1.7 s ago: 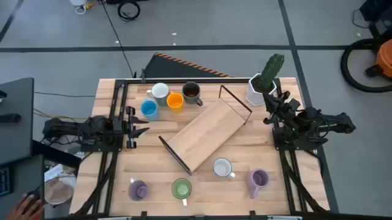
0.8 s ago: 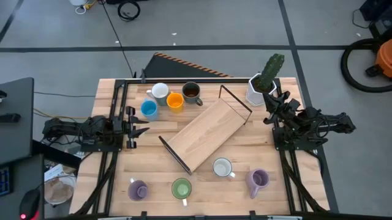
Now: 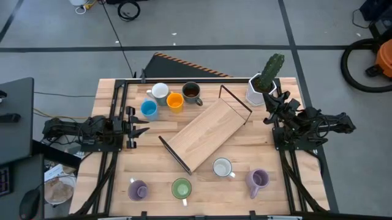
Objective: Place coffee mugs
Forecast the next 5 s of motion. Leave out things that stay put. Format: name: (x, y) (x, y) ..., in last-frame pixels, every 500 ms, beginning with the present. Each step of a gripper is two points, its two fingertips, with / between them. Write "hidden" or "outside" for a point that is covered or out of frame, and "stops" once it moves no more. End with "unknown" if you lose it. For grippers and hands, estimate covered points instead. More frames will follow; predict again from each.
robot's left gripper: (149, 122)/(149, 128) (145, 119)/(145, 125) (143, 118)/(142, 123) (141, 114)/(141, 119) (143, 111)/(143, 115) (148, 111)/(148, 115) (152, 113)/(152, 117) (153, 118)/(154, 123) stops
robot's right gripper: (263, 93)/(263, 93) (263, 93)/(263, 93) (263, 93)/(263, 93) (261, 100)/(261, 100) (257, 100)/(257, 100) (240, 106)/(240, 106) (229, 116)/(229, 116) (224, 129)/(225, 125) (222, 146)/(223, 141) (222, 158)/(222, 153) (224, 164)/(225, 159)

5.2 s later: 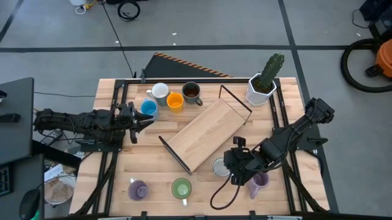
white patterned mug: (223, 167) (223, 167) (223, 167) (224, 167) (227, 164) (231, 153) hidden hidden hidden hidden hidden
robot's right gripper: (225, 165)/(225, 159) (224, 168)/(225, 158) (225, 179)/(224, 170) (225, 179)/(224, 173) (229, 174)/(229, 173) (233, 155)/(233, 154) (232, 134)/(231, 133) (235, 127)/(234, 126) stops

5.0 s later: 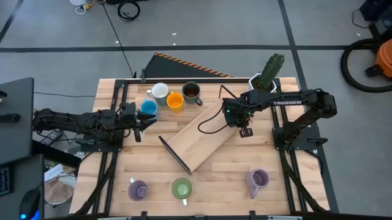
robot's left gripper: (156, 116)/(157, 120) (156, 116)/(157, 120) (158, 113)/(159, 117) (165, 113)/(166, 116) (168, 106)/(170, 110) (176, 97)/(177, 102) (172, 102)/(171, 106) (174, 101)/(170, 108) (172, 104)/(169, 109) (170, 109)/(170, 110) (170, 111)/(170, 112)
robot's right gripper: (236, 125)/(236, 124) (237, 124)/(236, 120) (236, 122)/(235, 116) (239, 122)/(238, 115) (240, 122)/(239, 115) (236, 121)/(236, 113) (233, 127)/(233, 120) (230, 131)/(229, 123) stops

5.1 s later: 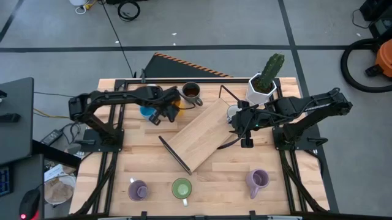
yellow mug: (175, 107) (189, 101) (202, 101) (214, 104) (218, 106) (219, 107) stops
robot's left gripper: (171, 110)/(170, 111) (182, 107)/(181, 108) (199, 108)/(199, 109) (210, 108)/(210, 109) (212, 110)/(211, 111) (213, 110)/(213, 112) (217, 109)/(215, 113) (218, 106)/(215, 112) (216, 99)/(214, 105) (212, 84)/(212, 91) (213, 84)/(214, 88)
robot's right gripper: (229, 132)/(229, 124) (229, 132)/(229, 124) (232, 135)/(232, 128) (237, 134)/(237, 126) (239, 136)/(239, 128) stops

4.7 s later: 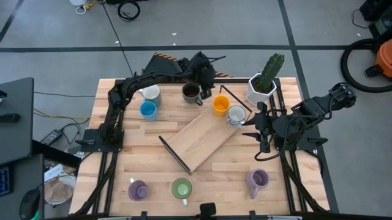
robot's left gripper: (214, 82)/(215, 88) (209, 88)/(210, 92) (210, 108)/(210, 113) (213, 126)/(212, 131) (212, 123)/(211, 129) (201, 119)/(200, 124) (200, 119)/(200, 124) (201, 119)/(200, 124) (201, 119)/(201, 124) (190, 124)/(189, 130) (187, 127)/(187, 132)
robot's right gripper: (242, 134)/(242, 126) (241, 135)/(241, 127) (240, 151)/(240, 143) (240, 172)/(241, 165) (247, 183)/(251, 176) (252, 187)/(258, 178) (253, 189)/(258, 181) (255, 185)/(255, 183) (248, 172)/(247, 171) (236, 149)/(235, 148) (231, 138)/(230, 137)

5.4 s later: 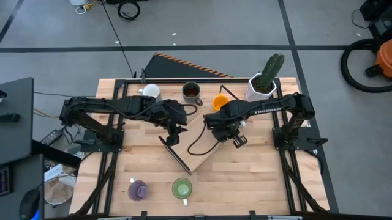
robot's left gripper: (187, 125)/(187, 131) (187, 126)/(188, 131) (188, 125)/(189, 131) (188, 125)/(188, 131) (184, 114)/(184, 119) (180, 98)/(181, 103) (159, 102)/(160, 106) (156, 94)/(159, 100) (154, 93)/(159, 99) (157, 98)/(159, 101) (159, 100)/(160, 101)
robot's right gripper: (229, 134)/(228, 133) (230, 134)/(229, 133) (229, 134)/(228, 132) (229, 135)/(227, 131) (232, 138)/(230, 131) (234, 147)/(234, 139) (236, 154)/(236, 145) (233, 160)/(232, 152) (229, 159)/(228, 151) stops

